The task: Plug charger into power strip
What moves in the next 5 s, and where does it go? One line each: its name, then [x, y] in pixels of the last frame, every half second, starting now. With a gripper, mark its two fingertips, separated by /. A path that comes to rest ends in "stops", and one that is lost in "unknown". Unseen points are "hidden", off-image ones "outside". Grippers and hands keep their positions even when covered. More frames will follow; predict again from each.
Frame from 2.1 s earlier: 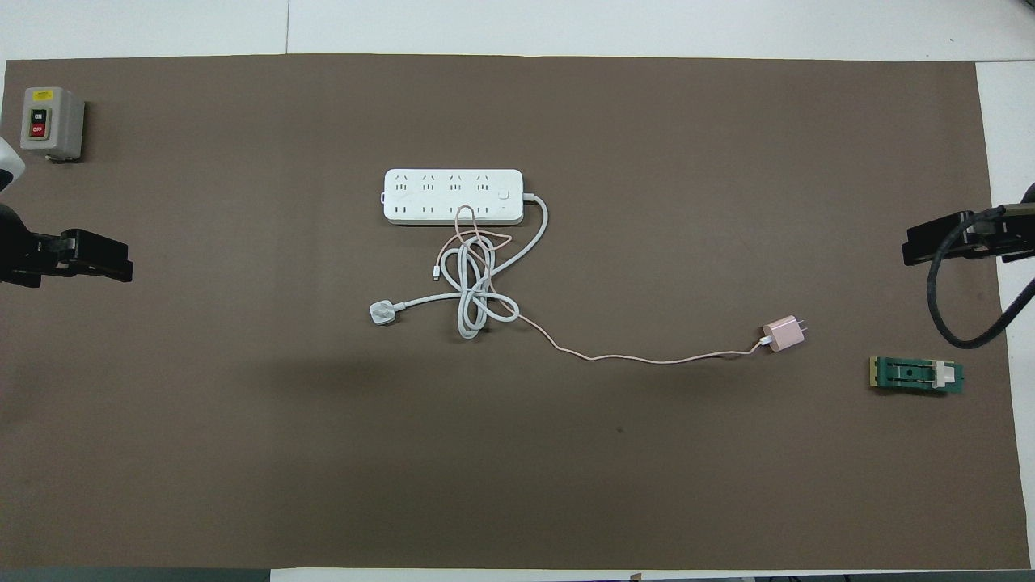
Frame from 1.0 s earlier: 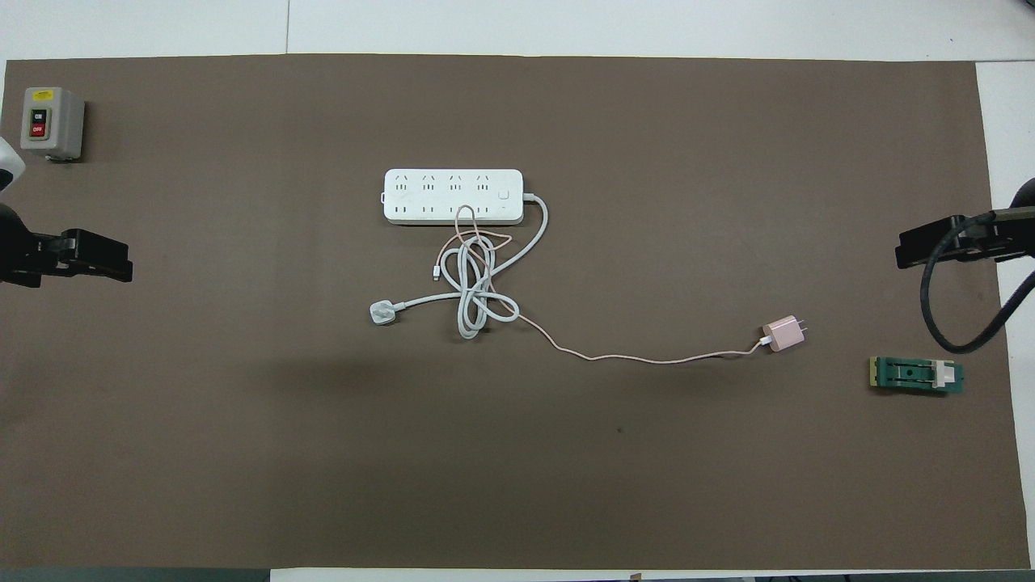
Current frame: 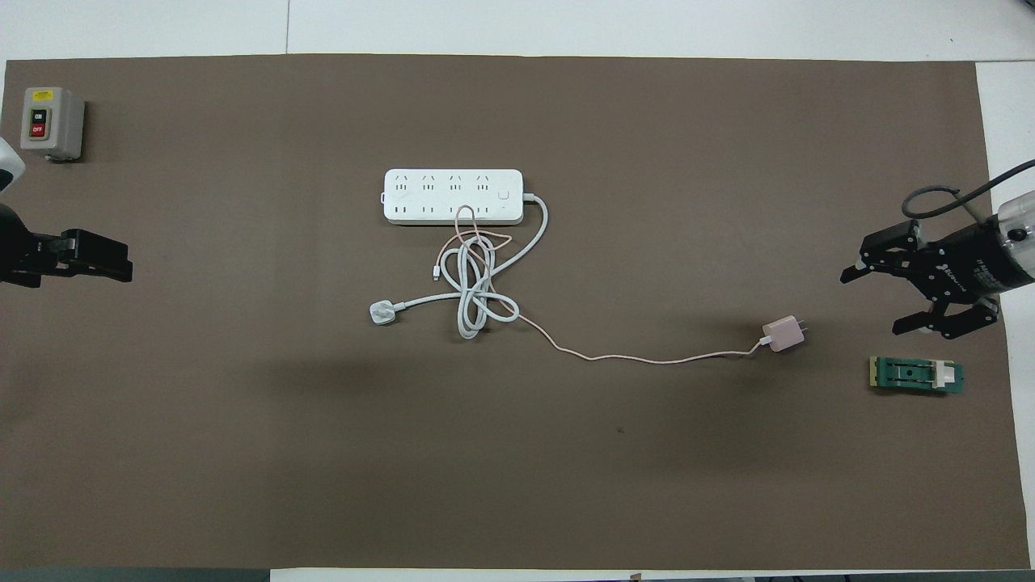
pink charger: [784, 333] [784, 333] [784, 333] [784, 333] [784, 333] [784, 333] [780, 327] [732, 285] [631, 237] [522, 229] [487, 228]
robot's left gripper: [122, 272]/[35, 278] [122, 272]/[35, 278] [137, 265]/[53, 271] [213, 239]/[168, 266] [252, 228]/[235, 266] [301, 256]/[293, 287] [343, 239]/[354, 268] [387, 219]/[398, 236] [435, 203]/[442, 217] [467, 184]/[470, 197] [484, 198]/[487, 210]
robot's right gripper: [891, 326]/[842, 279] [843, 356]/[811, 303] [814, 350]/[791, 295] [800, 352]/[776, 298] [794, 354]/[771, 302] [784, 346]/[771, 314] [782, 339]/[770, 312] [729, 281]/[716, 251] [598, 238]/[592, 204] [506, 244]/[502, 209] [486, 248]/[483, 213]

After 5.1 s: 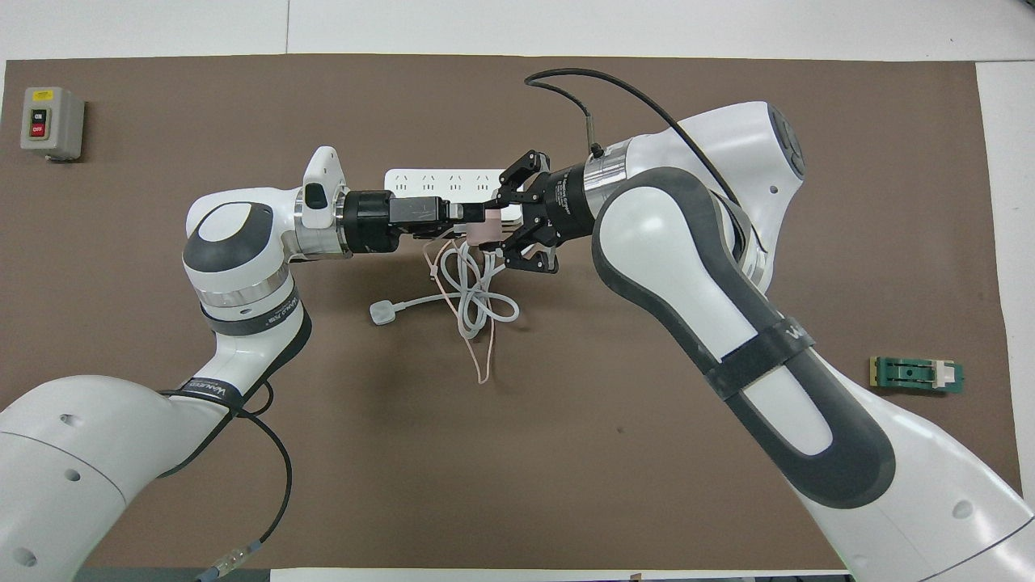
pink charger: [484, 228] [484, 226] [484, 223] [482, 221] [478, 221] [451, 222] [358, 222] [235, 226] [283, 195] [338, 194] [364, 198]
robot's left gripper: [483, 206]/[488, 217] [475, 215]/[483, 229] [475, 212]/[481, 226] [479, 217]/[481, 223] [479, 219]/[480, 224] [432, 220]/[432, 223] [318, 225]/[315, 222] [220, 240]/[214, 230] [292, 201]/[283, 185] [341, 208]/[335, 189] [359, 216]/[356, 197]
robot's right gripper: [485, 246]/[482, 211] [485, 244]/[482, 209] [484, 243]/[482, 208] [483, 240]/[480, 204] [484, 244]/[481, 201] [510, 236]/[508, 166] [606, 204]/[598, 127] [760, 242]/[711, 182] [902, 257]/[818, 243] [956, 271]/[864, 275] [961, 261]/[871, 263]

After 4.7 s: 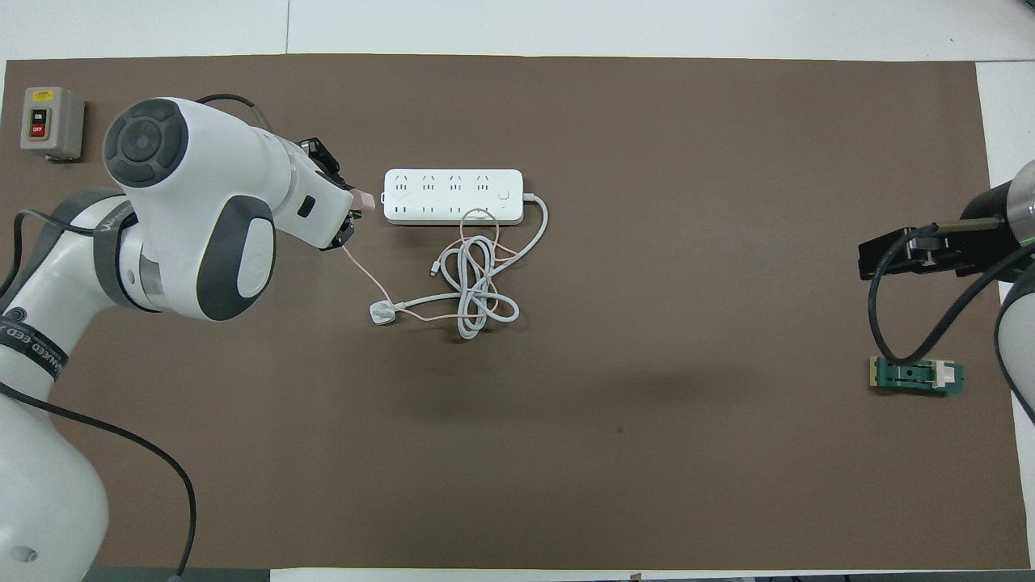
pink charger: [359, 200] [368, 197] [384, 193] [391, 192] [398, 202] [398, 202] hidden hidden hidden hidden hidden
robot's left gripper: [354, 212]/[349, 193] [359, 211]/[357, 192] [375, 200]/[373, 181] [387, 205]/[385, 187] [393, 213]/[392, 195] stops

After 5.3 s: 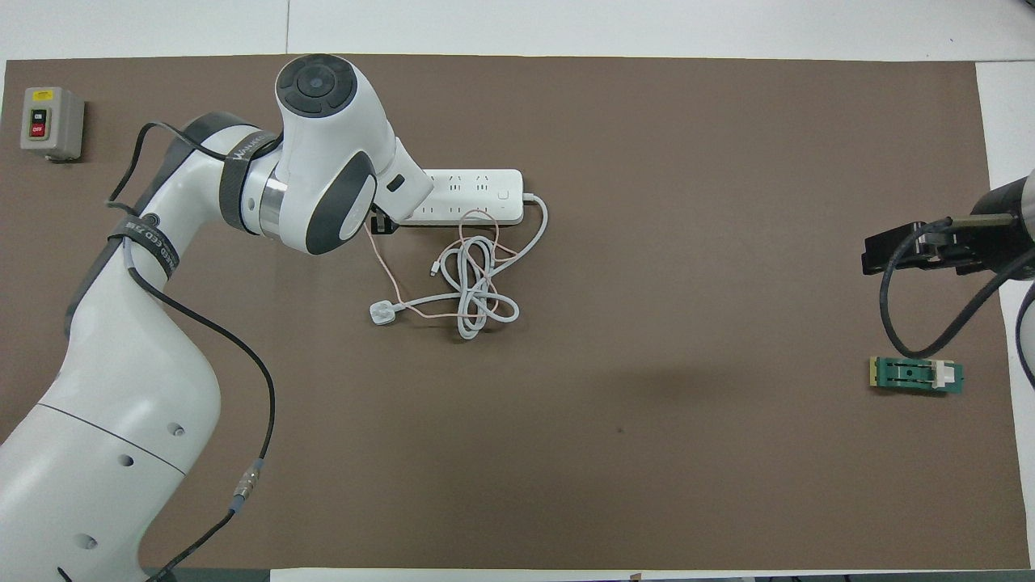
robot's left gripper: [394, 213]/[394, 196] [395, 215]/[396, 197] [357, 212]/[348, 151] [258, 213]/[223, 156] [161, 258]/[100, 215] [130, 250]/[46, 250] [115, 267]/[28, 274] [121, 282]/[31, 287] [131, 281]/[45, 286] [132, 275]/[46, 281] [141, 275]/[56, 279]

